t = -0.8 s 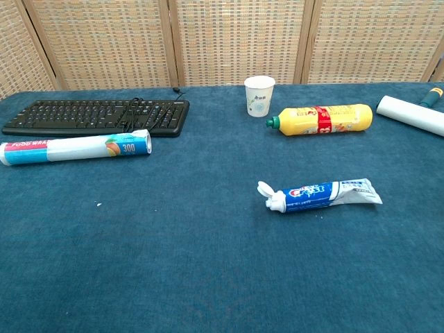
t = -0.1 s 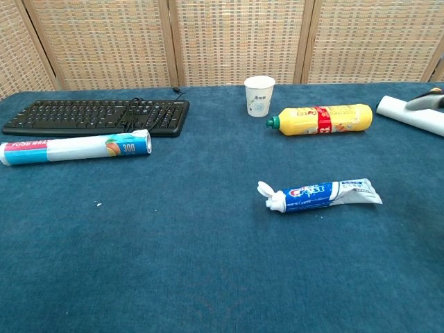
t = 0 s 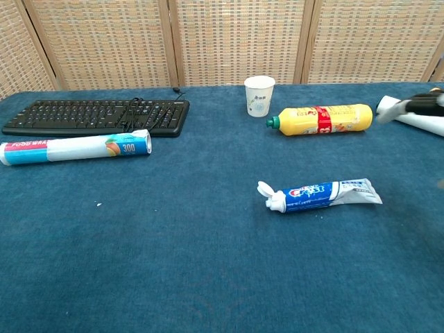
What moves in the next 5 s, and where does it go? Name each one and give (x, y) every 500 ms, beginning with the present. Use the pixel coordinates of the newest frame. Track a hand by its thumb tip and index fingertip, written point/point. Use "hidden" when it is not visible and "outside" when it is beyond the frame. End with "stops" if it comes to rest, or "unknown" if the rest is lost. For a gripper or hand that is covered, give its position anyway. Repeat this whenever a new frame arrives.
blue and white toothpaste tube: (320, 196) (320, 196) (320, 196) (323, 198) (315, 190) (276, 164) (237, 143) (211, 139) (204, 137) (201, 135) (201, 127)
left robot hand: outside outside outside outside outside outside (86, 0)/(96, 0) (147, 3)/(150, 1) (171, 18)/(174, 13) (188, 35)/(187, 28) (182, 41)/(181, 34)
right robot hand: (440, 185)/(377, 121) (375, 198)/(320, 163) (345, 211)/(307, 182) (341, 206)/(315, 187) (334, 196)/(312, 180) (295, 171)/(276, 153) (256, 149)/(241, 131) (227, 146)/(216, 127) (220, 144)/(208, 126) (219, 142)/(207, 123) (221, 135)/(208, 115)

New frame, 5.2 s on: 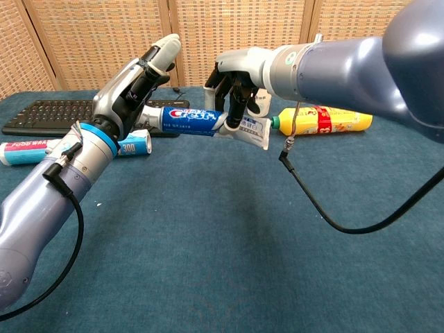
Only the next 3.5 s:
blue and white toothpaste tube: (201, 123) (200, 116) (203, 116) (214, 114) (214, 109) (236, 113) (281, 149) (271, 180)
left robot hand: (178, 42)/(178, 36) (165, 35)/(170, 38) (157, 32)/(165, 43) (170, 25)/(176, 41) (173, 21)/(180, 40) (128, 12)/(142, 26) (61, 3)/(78, 0) outside
right robot hand: (222, 131)/(210, 111) (217, 125)/(205, 104) (217, 123)/(202, 103) (221, 121)/(205, 99) (221, 117)/(207, 94) (244, 120)/(230, 99) (292, 152)/(273, 127) (298, 178)/(267, 120)

